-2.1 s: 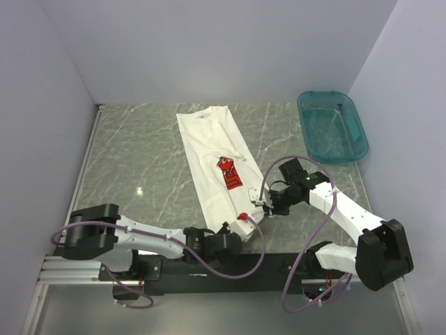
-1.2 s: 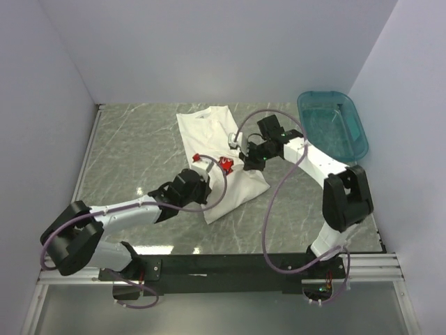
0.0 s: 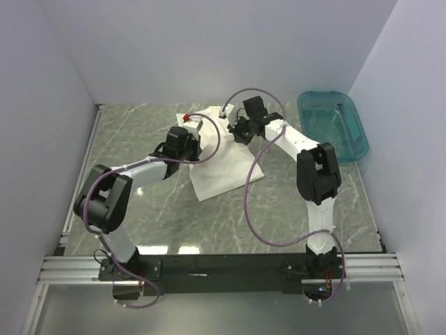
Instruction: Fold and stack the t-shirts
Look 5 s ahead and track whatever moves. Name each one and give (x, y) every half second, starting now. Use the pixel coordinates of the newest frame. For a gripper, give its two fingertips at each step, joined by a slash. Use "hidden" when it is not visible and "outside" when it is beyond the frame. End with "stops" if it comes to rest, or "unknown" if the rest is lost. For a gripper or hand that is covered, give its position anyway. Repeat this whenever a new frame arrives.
white t-shirt with red print: (220, 154) (220, 152) (220, 152) (220, 151) (219, 150) (216, 149) (215, 149) stops
robot's left gripper: (201, 150)/(201, 150) (201, 144)/(201, 144) (201, 143)/(201, 143) (192, 138)/(204, 140) (185, 125)/(199, 128) (208, 183)/(216, 196) (204, 189)/(208, 199) (205, 192)/(205, 192) (204, 195)/(204, 195) (204, 198)/(204, 198) (206, 200)/(206, 200)
robot's right gripper: (236, 141)/(236, 141) (237, 141)/(237, 141) (237, 138)/(237, 138) (233, 135)/(240, 128) (237, 138)/(245, 128) (269, 174)/(267, 157) (257, 177)/(254, 160) (257, 181)/(253, 169) (253, 185)/(250, 176) (252, 183)/(250, 176) (254, 181)/(254, 181)

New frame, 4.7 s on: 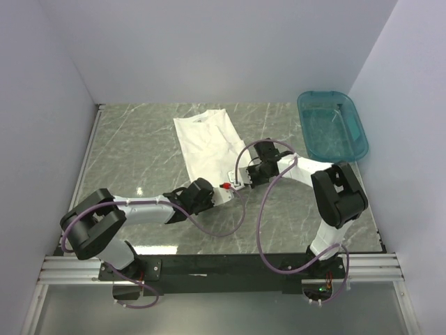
white t-shirt with red print: (211, 151) (212, 146) (212, 141) (210, 136) (205, 131) (202, 128) (200, 126) stops
robot's left gripper: (204, 198)/(204, 198) (205, 197)/(205, 197) (198, 157)/(198, 157) (185, 133)/(185, 133) (176, 120)/(176, 120) (174, 116)/(174, 116) (173, 112)/(173, 112) (164, 102)/(183, 111) (144, 90)/(165, 88) (164, 146)/(176, 135) (176, 139)/(180, 136)
robot's right gripper: (251, 180)/(251, 180) (254, 178)/(254, 178) (239, 138)/(239, 138) (225, 114)/(225, 114) (214, 103)/(214, 103) (212, 100)/(212, 100) (211, 99)/(211, 99) (207, 103)/(218, 91) (213, 109)/(224, 95) (241, 163)/(245, 153) (246, 165)/(251, 156)

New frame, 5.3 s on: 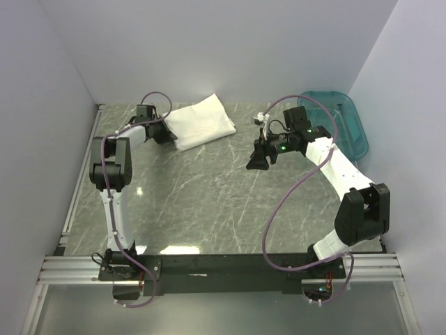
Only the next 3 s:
white t-shirt with red print: (199, 124) (141, 130) (131, 126) stops
robot's left gripper: (175, 138)/(175, 138) (116, 143)/(116, 143) (94, 140)/(103, 135) (87, 112)/(103, 101) (123, 131)/(143, 123) (131, 153)/(155, 153) (131, 156)/(154, 155)
robot's right gripper: (247, 167)/(250, 158) (246, 168)/(250, 159) (246, 170)/(249, 161) (249, 168)/(255, 156) (276, 140)/(299, 132) (302, 137)/(328, 139) (315, 141)/(339, 145)

